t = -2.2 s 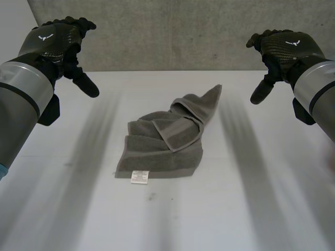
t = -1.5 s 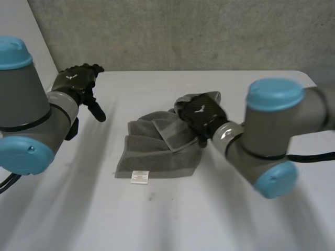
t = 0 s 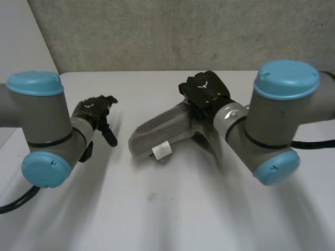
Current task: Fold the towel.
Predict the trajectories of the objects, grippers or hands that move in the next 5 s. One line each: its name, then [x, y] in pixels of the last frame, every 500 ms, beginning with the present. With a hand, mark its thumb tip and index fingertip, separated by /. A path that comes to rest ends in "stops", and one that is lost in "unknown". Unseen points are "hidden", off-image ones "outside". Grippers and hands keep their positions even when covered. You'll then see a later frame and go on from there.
gray towel: [178, 130] [190, 145] [196, 151] [195, 151] [193, 153] [196, 160] [197, 160] [200, 151] [208, 142] [215, 152] [175, 34]
left robot hand: [114, 144]/[116, 101] [136, 168]/[141, 131] [149, 180]/[152, 147] [144, 164]/[145, 142] [129, 144]/[133, 135] [132, 162]/[137, 146] [139, 181]/[144, 155] [142, 170]/[146, 149] [123, 136]/[130, 120] [80, 102]/[91, 85] outside
right robot hand: [198, 117]/[183, 95] [206, 137]/[192, 116] [212, 151]/[197, 127] [218, 148]/[202, 123] [223, 150]/[207, 122] [224, 161]/[207, 133] [228, 156]/[211, 133] [242, 121]/[224, 95] [269, 80]/[252, 57] [307, 77]/[289, 58] outside

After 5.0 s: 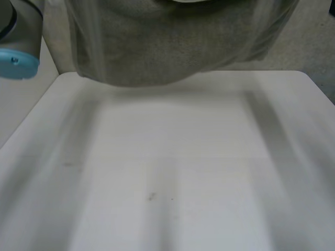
gray towel: [175, 34] [176, 81] [177, 118] [177, 119] [177, 119] [176, 119] [176, 120] [180, 131] [186, 147] [183, 139] [183, 136]
left robot hand: outside outside [80, 134]/[88, 117] [81, 138]/[88, 119] [81, 139]/[89, 120] [81, 139]/[89, 120] [75, 138]/[83, 119] [62, 144]/[73, 122] [53, 154]/[70, 129] [85, 117]/[94, 99] [90, 118]/[98, 96]
right robot hand: outside outside [253, 161]/[238, 136] [260, 162]/[244, 136] [256, 170]/[243, 145] [256, 162]/[244, 139] [266, 149]/[254, 130] [289, 148]/[274, 131] [309, 157]/[289, 141] [273, 124]/[269, 111] [273, 127]/[267, 107]

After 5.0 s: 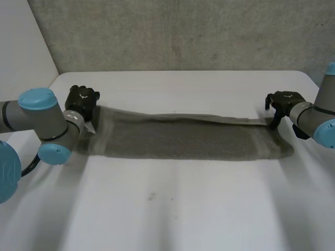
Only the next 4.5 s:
gray towel: [183, 136] [183, 136] [183, 136] [194, 138] [197, 141] [174, 142] [173, 142] [173, 142] [185, 145] [186, 148]
left robot hand: [90, 118]/[98, 96] [86, 122]/[96, 81] [84, 134]/[91, 87] [86, 140]/[91, 92] [84, 139]/[90, 91] [85, 138]/[90, 89] [90, 138]/[96, 88] [95, 139]/[102, 89] [97, 138]/[104, 86] [103, 131]/[111, 78]
right robot hand: [273, 127]/[267, 107] [275, 126]/[265, 92] [281, 151]/[268, 122] [296, 144]/[285, 123] [244, 138]/[231, 119] [156, 160]/[138, 134] [203, 158]/[184, 125] [234, 163]/[224, 145] [244, 158]/[233, 139] [203, 177]/[182, 156]

